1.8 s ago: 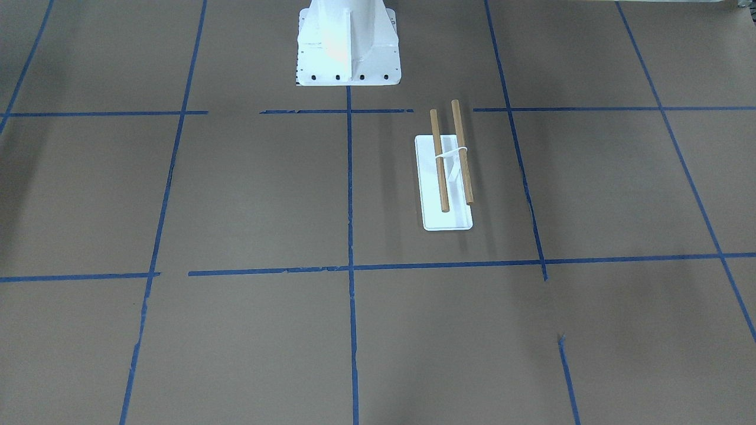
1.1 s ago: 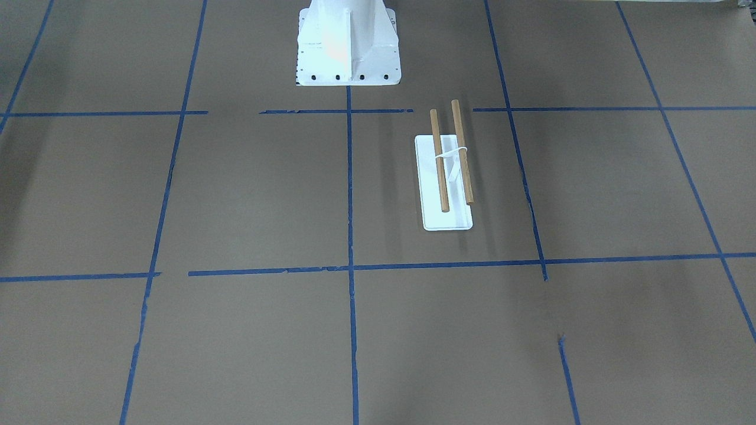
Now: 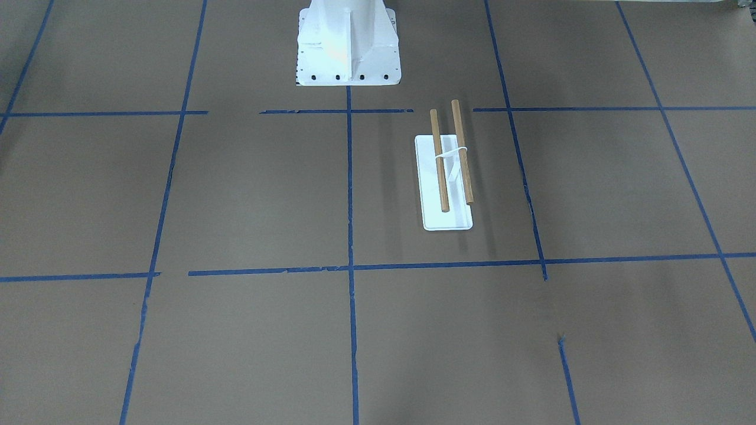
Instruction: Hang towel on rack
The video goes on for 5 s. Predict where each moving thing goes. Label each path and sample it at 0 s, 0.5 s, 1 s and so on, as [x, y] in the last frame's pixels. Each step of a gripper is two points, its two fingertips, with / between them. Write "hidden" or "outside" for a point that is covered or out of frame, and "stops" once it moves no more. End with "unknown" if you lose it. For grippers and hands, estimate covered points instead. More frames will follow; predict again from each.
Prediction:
purple towel: hidden hidden hidden hidden hidden [147, 290] [257, 233] [308, 200] [359, 166] [366, 160] [372, 154]
robot's left gripper: outside outside outside outside outside outside [752, 208]/[716, 193] [588, 188]/[567, 178] [474, 165]/[447, 149] [425, 153]/[392, 134] [407, 154]/[373, 136]
robot's right gripper: outside outside outside outside outside [127, 280]/[123, 281] [257, 210]/[254, 211] [313, 181]/[310, 182] [358, 150]/[355, 152] [369, 137]/[366, 138] [372, 132]/[369, 133]

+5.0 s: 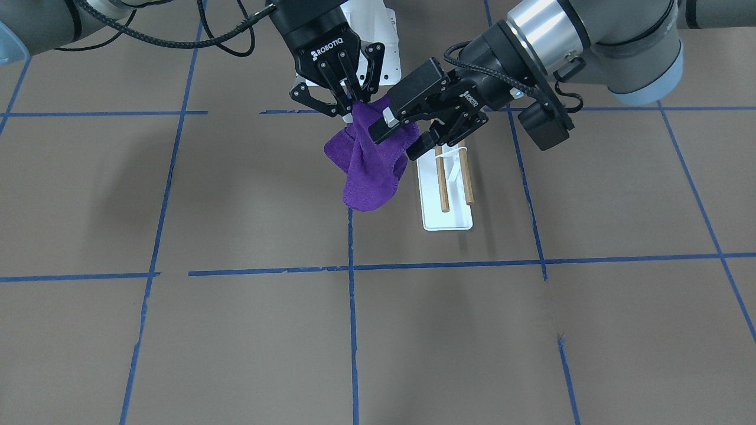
purple towel: [372, 155] [370, 152] [369, 149] [369, 147] [365, 159] [369, 173] [381, 183] [388, 169] [393, 143] [398, 136] [403, 137]
robot's left gripper: [408, 154]/[374, 136] [403, 157]/[373, 142] [387, 156]/[381, 153] [385, 155]/[384, 154] [387, 155]/[386, 154] [388, 155]/[386, 155] [388, 155]/[387, 154] [387, 148]/[386, 147] [398, 94]/[398, 93] [364, 80]/[363, 79] [383, 97]/[382, 97]
robot's right gripper: [372, 132]/[369, 134] [372, 130]/[369, 132] [372, 129]/[369, 131] [372, 128]/[369, 130] [376, 120]/[365, 126] [390, 99]/[344, 128] [359, 80]/[305, 114] [303, 57]/[251, 90] [234, 90]/[175, 111] [147, 118]/[78, 127] [48, 125]/outside

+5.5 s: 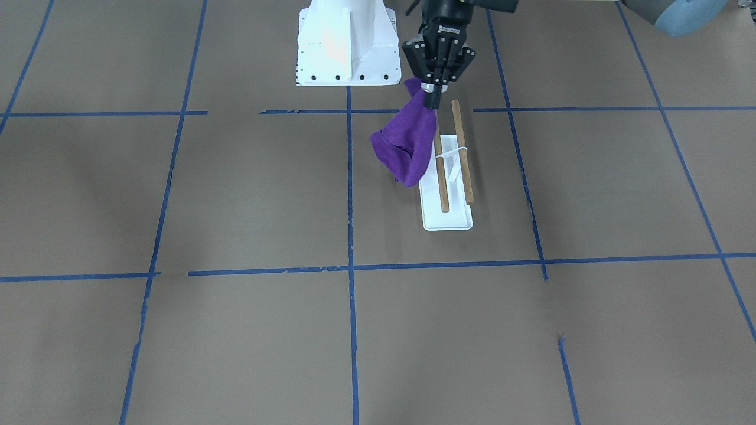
purple towel: [408, 138] [435, 149] [460, 160] [454, 161] stops
robot's left gripper: [431, 109]/[430, 109] [491, 124]/[490, 125] [531, 150]/[530, 151] [540, 162]/[527, 168] [556, 148]/[513, 164] [601, 158]/[549, 170] [693, 185]/[630, 187] outside/[719, 193] outside outside outside

